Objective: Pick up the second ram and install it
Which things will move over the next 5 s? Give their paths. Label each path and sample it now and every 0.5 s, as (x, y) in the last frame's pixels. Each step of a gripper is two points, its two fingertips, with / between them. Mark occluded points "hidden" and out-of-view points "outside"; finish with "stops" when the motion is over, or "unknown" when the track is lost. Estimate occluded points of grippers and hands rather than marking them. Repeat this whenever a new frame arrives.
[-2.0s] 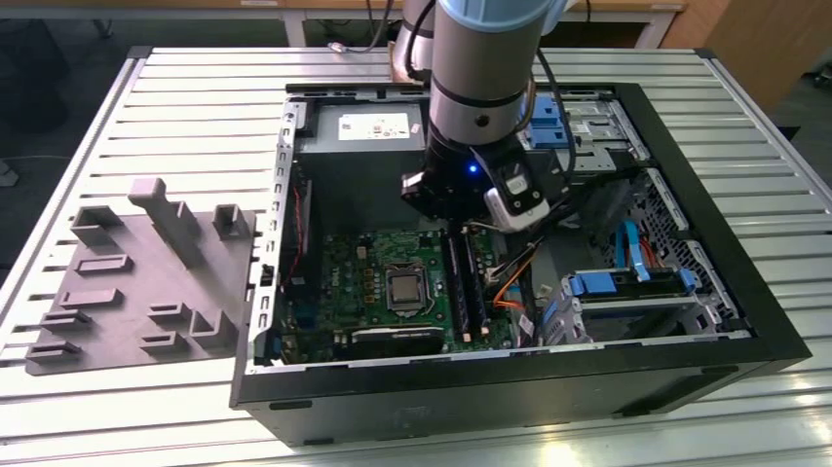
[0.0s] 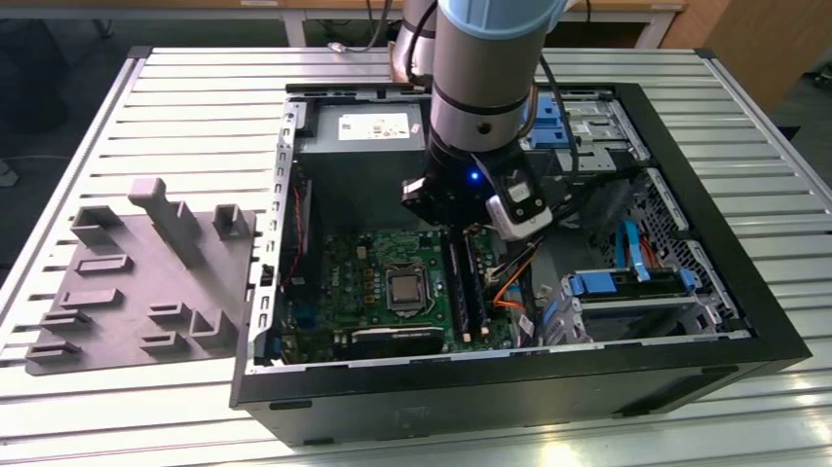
gripper: (456, 241)/(456, 241) (456, 242)/(456, 242) (457, 244)/(456, 244) (457, 245)/(456, 245) (458, 250)/(457, 250) (458, 252)/(457, 252) (458, 254)/(458, 254) (459, 255)/(458, 255) stops

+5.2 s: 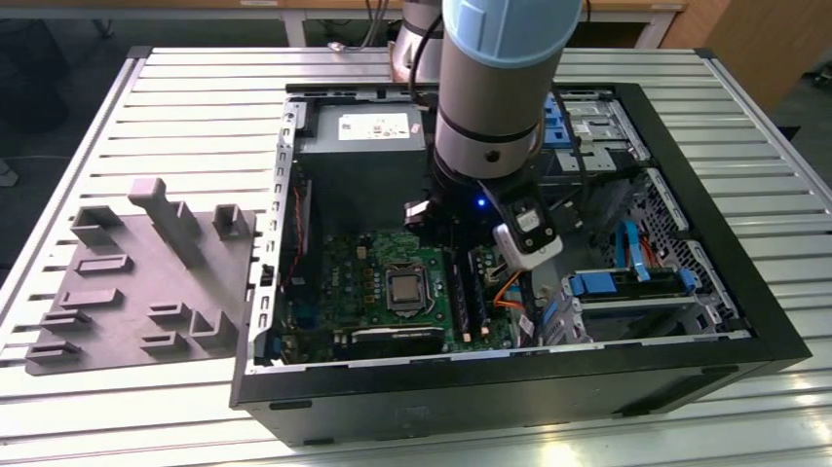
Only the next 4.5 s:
gripper: (460, 262)/(460, 262) (461, 264)/(460, 264) (462, 267)/(461, 267) (463, 270)/(462, 270) (464, 274)/(463, 274) (464, 279)/(464, 279) (465, 283)/(465, 283) (466, 286)/(465, 286) stops

